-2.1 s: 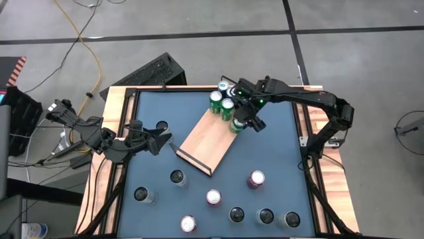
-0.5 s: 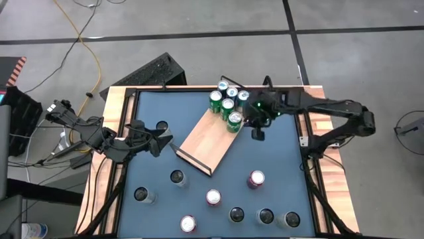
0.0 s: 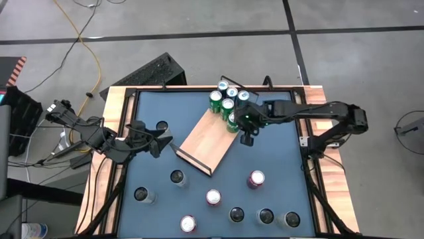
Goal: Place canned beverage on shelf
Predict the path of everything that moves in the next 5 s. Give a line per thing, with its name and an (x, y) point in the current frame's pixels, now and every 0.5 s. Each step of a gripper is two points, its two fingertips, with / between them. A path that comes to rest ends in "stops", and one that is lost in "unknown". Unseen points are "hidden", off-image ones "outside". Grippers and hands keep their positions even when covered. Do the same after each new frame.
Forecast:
robot's right gripper: (237, 128)/(237, 128) (241, 121)/(241, 121) (234, 127)/(234, 127) (240, 120)/(240, 120) (232, 124)/(232, 124) (233, 126)/(233, 126) (241, 120)/(241, 120) (224, 124)/(224, 124) (224, 128)/(224, 128) (234, 123)/(234, 123) (242, 123)/(242, 123)

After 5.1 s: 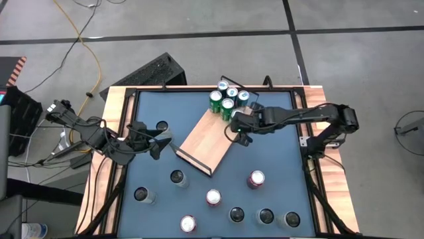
robot's right gripper: (242, 123)/(242, 123) (241, 121)/(241, 119) (235, 122)/(246, 115) (233, 115)/(242, 109) (224, 107)/(232, 100) (234, 109)/(243, 99) (237, 110)/(248, 100) (232, 114)/(245, 104) (230, 117)/(242, 107) (231, 116)/(243, 107) (230, 119)/(241, 110)

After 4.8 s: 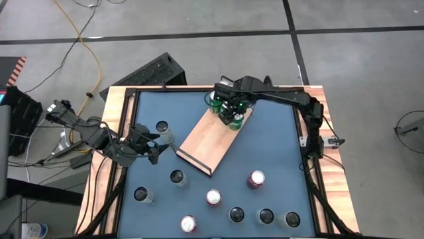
robot's right gripper: (231, 117)/(242, 108) (230, 119)/(241, 110) (233, 119)/(241, 111) (237, 120)/(242, 112) (238, 118)/(241, 109) (237, 119)/(239, 109) (237, 122)/(238, 110) (238, 120)/(240, 107) (242, 113)/(246, 100) (245, 123)/(245, 123) (242, 120)/(242, 120)

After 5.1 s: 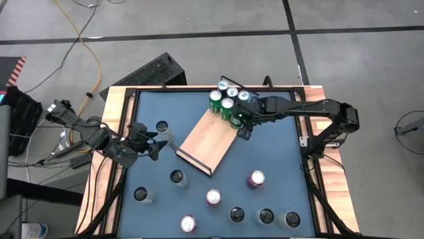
robot's left gripper: (160, 134)/(168, 141) (160, 134)/(168, 141) (162, 134)/(170, 140) (162, 130)/(171, 135) (162, 130)/(171, 135) stops
robot's right gripper: (242, 120)/(242, 120) (246, 119)/(246, 119) (229, 120)/(229, 120) (241, 121)/(241, 121) (243, 117)/(243, 117) (231, 116)/(231, 116) (241, 117)/(241, 117) (239, 119)/(239, 119) (242, 115)/(242, 115) (240, 120)/(240, 120) (243, 115)/(243, 115)

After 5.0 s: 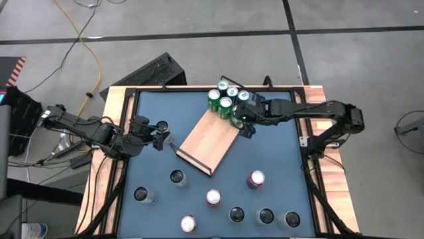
robot's right gripper: (243, 115)/(243, 115) (235, 121)/(235, 121) (228, 124)/(228, 124) (237, 119)/(237, 119) (241, 120)/(241, 120) (231, 116)/(231, 116) (236, 118)/(236, 118) (237, 121)/(237, 121) (233, 118)/(233, 118) (238, 118)/(238, 118) (243, 117)/(243, 117)

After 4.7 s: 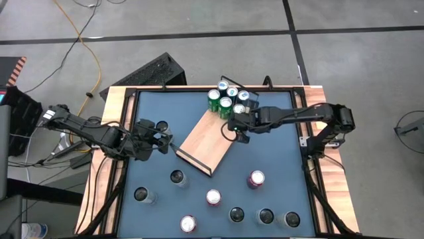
robot's left gripper: (162, 129)/(173, 135) (162, 129)/(173, 135) (163, 130)/(173, 136) (163, 129)/(173, 135) (163, 129)/(173, 135) (162, 129)/(173, 135) (162, 129)/(173, 135) (172, 146)/(178, 156) (165, 149)/(166, 163) (168, 167)/(166, 183) (169, 164)/(167, 180)
robot's right gripper: (240, 119)/(240, 119) (246, 115)/(246, 115) (246, 112)/(246, 112) (238, 123)/(238, 123) (232, 115)/(232, 115) (239, 120)/(239, 120) (244, 114)/(244, 114) (243, 131)/(243, 131) (252, 140)/(253, 135) (254, 159)/(256, 147) (249, 173)/(251, 160)

